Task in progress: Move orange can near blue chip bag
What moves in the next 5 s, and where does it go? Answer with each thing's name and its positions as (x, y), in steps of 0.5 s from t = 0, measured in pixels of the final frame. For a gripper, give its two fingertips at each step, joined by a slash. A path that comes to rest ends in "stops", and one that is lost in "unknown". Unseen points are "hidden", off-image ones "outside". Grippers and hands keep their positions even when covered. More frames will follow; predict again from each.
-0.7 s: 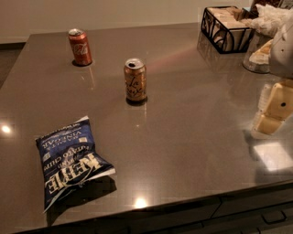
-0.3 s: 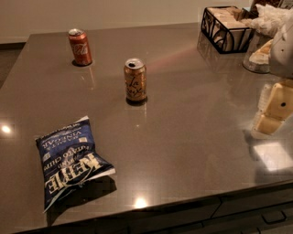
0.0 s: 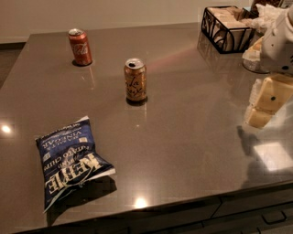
orange LaCroix can: (136, 80) (136, 80) (136, 80) (136, 80) (136, 80) (136, 80) (136, 80) (136, 80) (134, 81) (129, 84) (121, 94)
robot gripper: (251, 126)/(244, 56) (213, 116)/(215, 52) (183, 109)/(192, 52) (157, 104)/(172, 55) (141, 99)/(158, 55) (130, 95)/(148, 55) (125, 93)/(142, 56) (124, 88)/(136, 61) (124, 83)/(132, 66) (120, 85)/(128, 68) (113, 97)/(120, 78)

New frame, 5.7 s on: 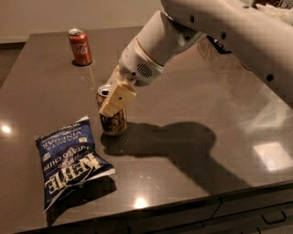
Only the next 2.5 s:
orange LaCroix can: (112, 110) (111, 113) (111, 113) (110, 112) (111, 114) (112, 116)
robot gripper: (104, 113)/(111, 92) (103, 118)/(111, 95) (103, 118)/(110, 95) (101, 117)/(109, 94) (101, 123)/(107, 86) (102, 130)/(106, 78)

